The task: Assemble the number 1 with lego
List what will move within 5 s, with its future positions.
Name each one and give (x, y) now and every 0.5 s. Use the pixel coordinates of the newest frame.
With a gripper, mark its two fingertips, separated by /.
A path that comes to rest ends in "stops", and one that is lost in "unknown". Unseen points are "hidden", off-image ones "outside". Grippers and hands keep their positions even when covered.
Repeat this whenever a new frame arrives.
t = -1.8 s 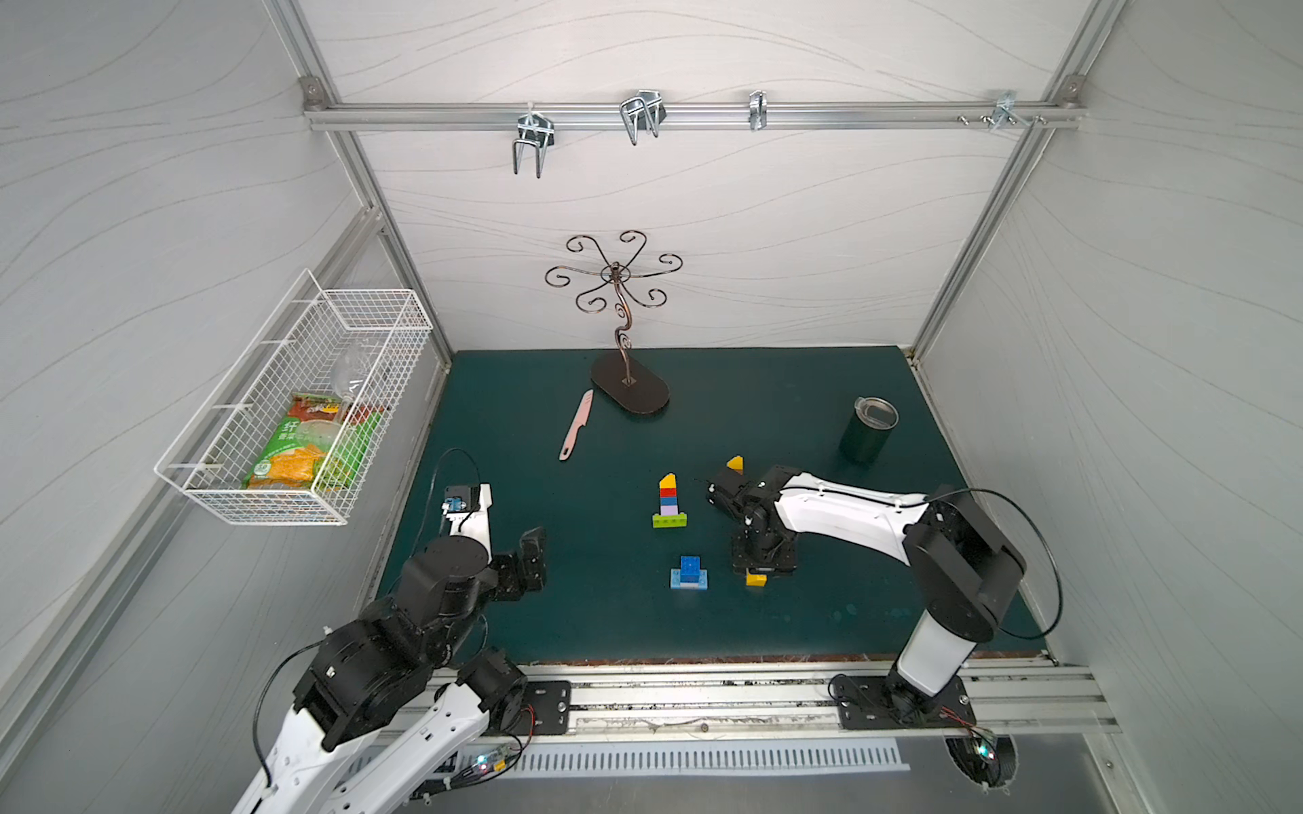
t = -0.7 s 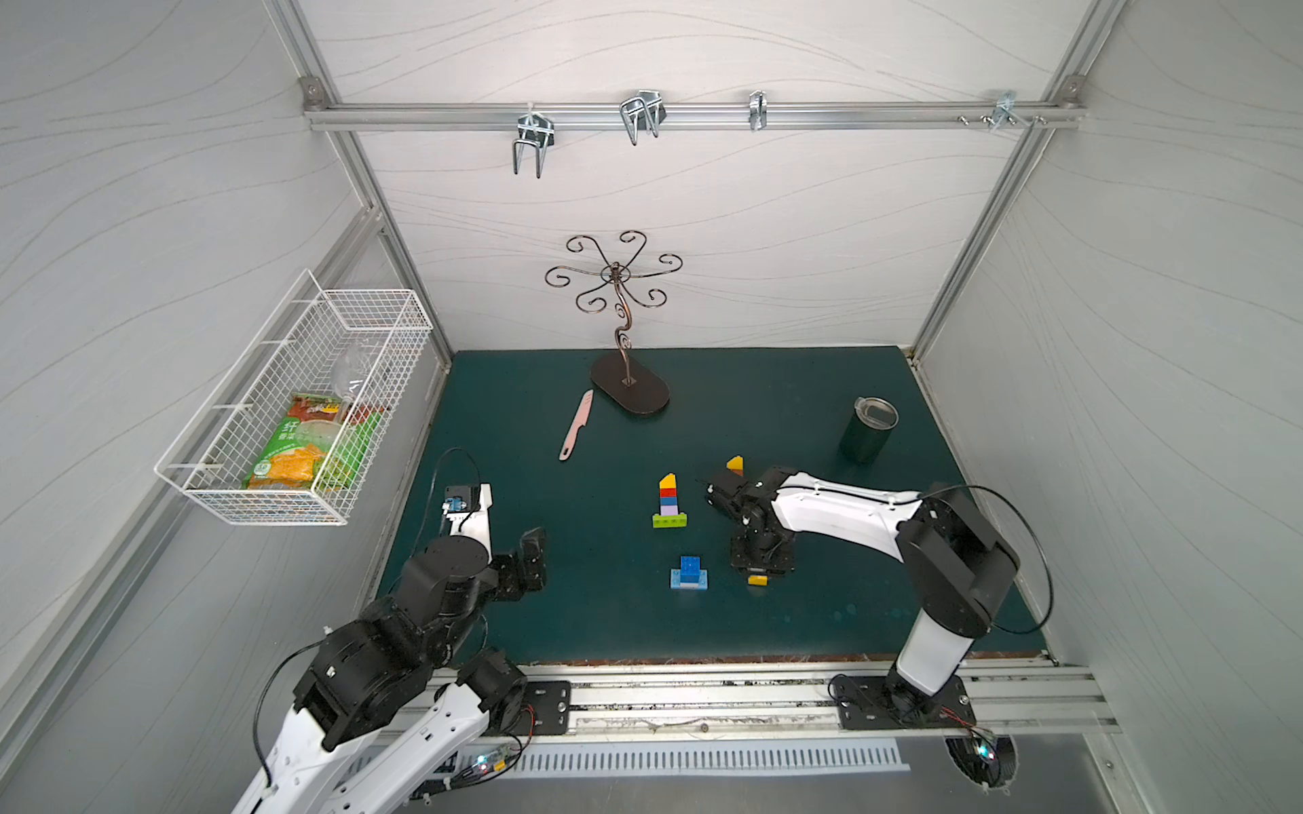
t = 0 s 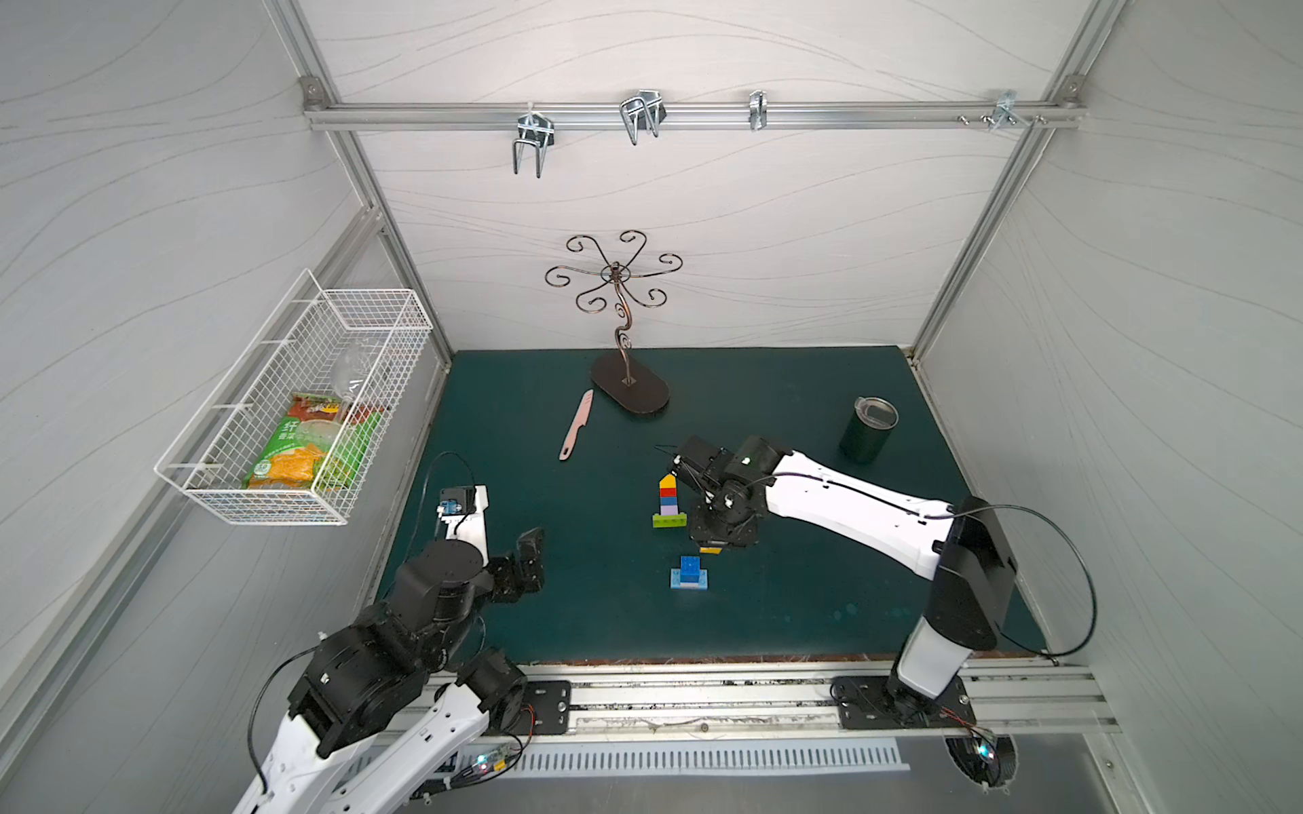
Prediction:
yellow sloped lego brick: (711, 545) (694, 560) stops
right gripper: (698, 545)/(723, 545) (682, 560)/(706, 560) (680, 562)/(704, 562) (680, 564)/(704, 564) (680, 564)/(704, 564) (679, 565)/(703, 565) (678, 565)/(703, 565) (678, 562)/(704, 562) (678, 562)/(704, 562) (666, 560)/(720, 558) (704, 588)/(732, 609)

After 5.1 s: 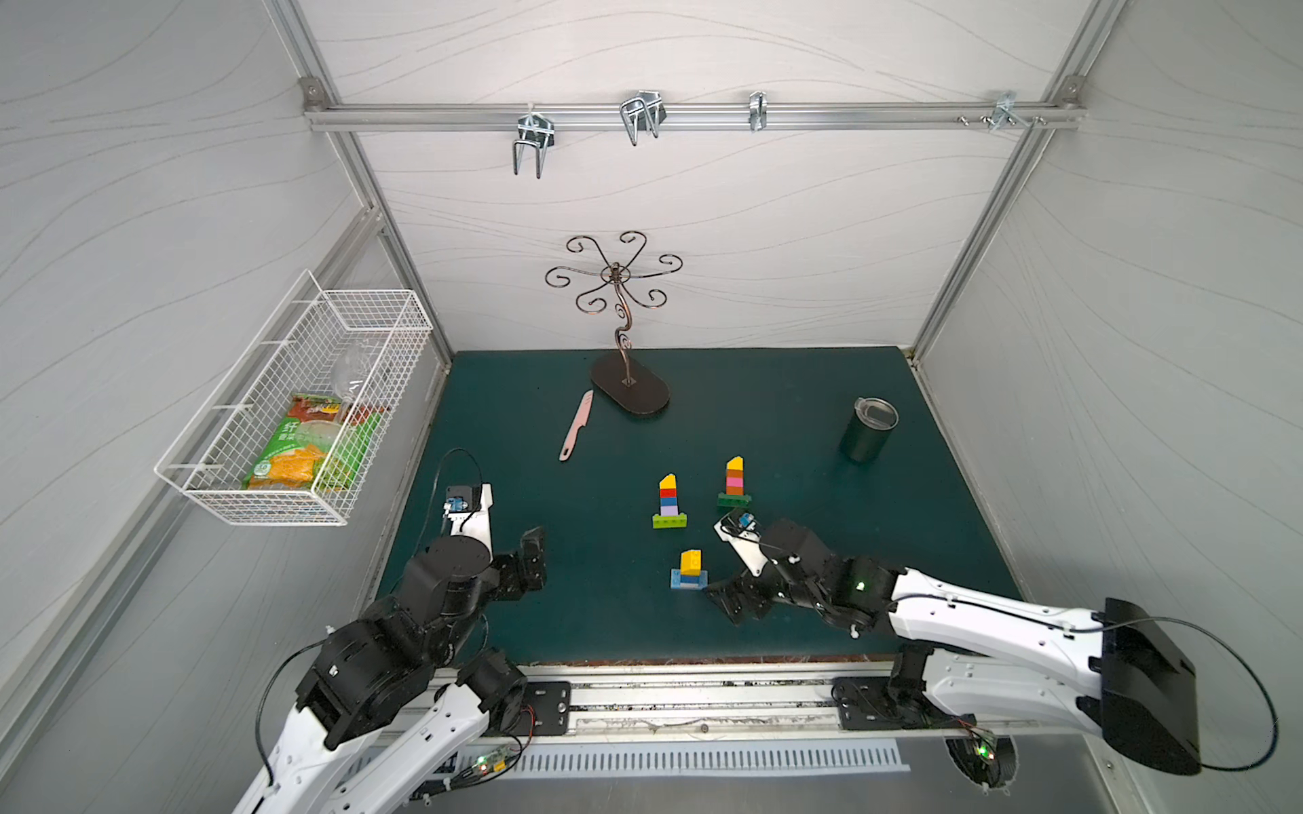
yellow sloped lego brick: (690, 564) (690, 564) (687, 546) (684, 529) (682, 521) hidden hidden hidden hidden hidden hidden
blue and white lego stack: (688, 574) (688, 574) (688, 565) (688, 556) (688, 551) (688, 551) (688, 551) (688, 551) (691, 551) (714, 553) (753, 561)
right gripper: (711, 592)/(733, 617) (688, 596)/(719, 615) (686, 576)/(713, 593) (685, 555)/(707, 572) (674, 535)/(696, 556) (662, 539)/(691, 547) (667, 559)/(708, 551) (667, 555)/(705, 551) (678, 554)/(704, 551) (702, 553)/(729, 551) (740, 552)/(767, 552)

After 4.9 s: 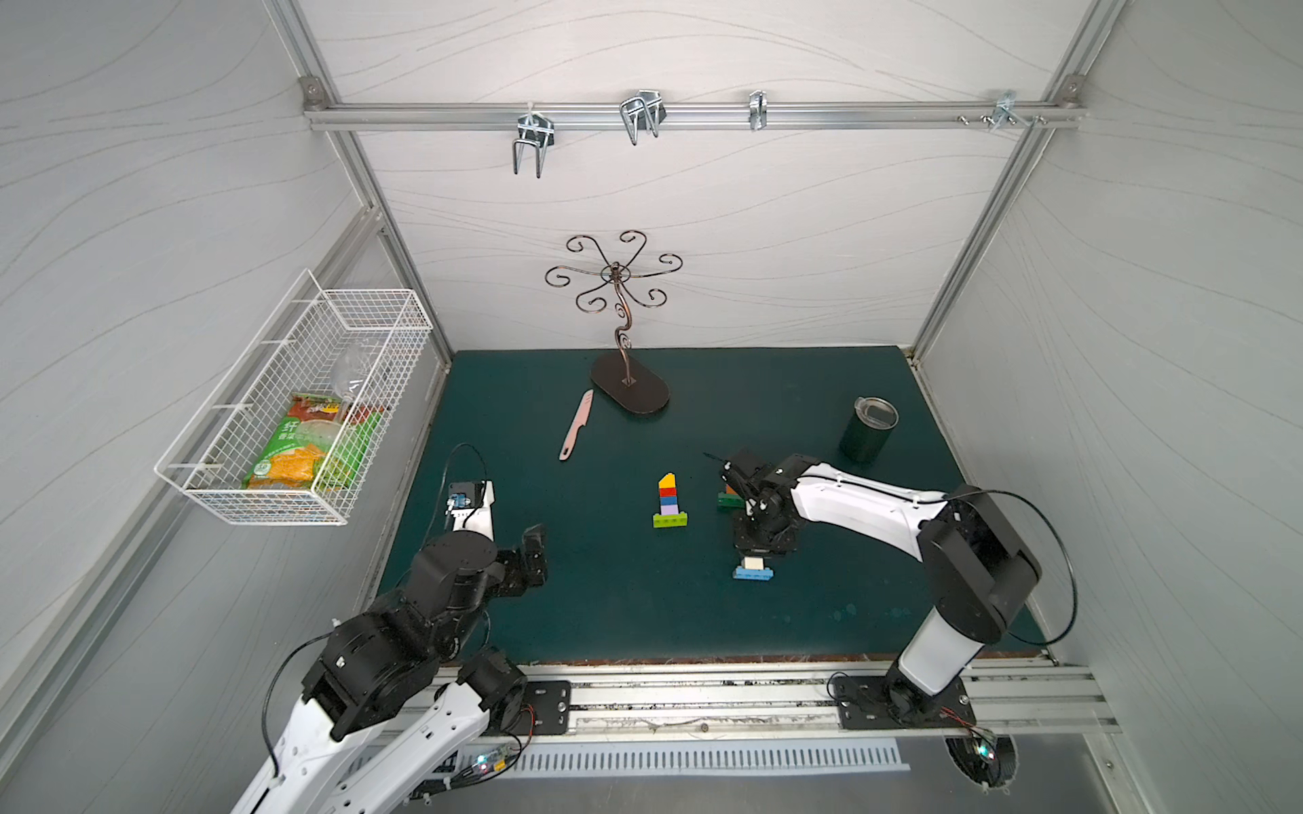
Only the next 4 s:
left gripper: (540, 527)/(544, 572) (540, 527)/(544, 572) (552, 514)/(557, 556) (537, 490)/(546, 523) (485, 481)/(510, 499) (474, 479)/(534, 476) (476, 481)/(548, 471) stops
right gripper: (741, 551)/(768, 551) (738, 553)/(766, 553) (763, 530)/(796, 543) (825, 504)/(828, 534) (834, 504)/(858, 529) (823, 483)/(879, 497) (818, 469)/(889, 479) stops

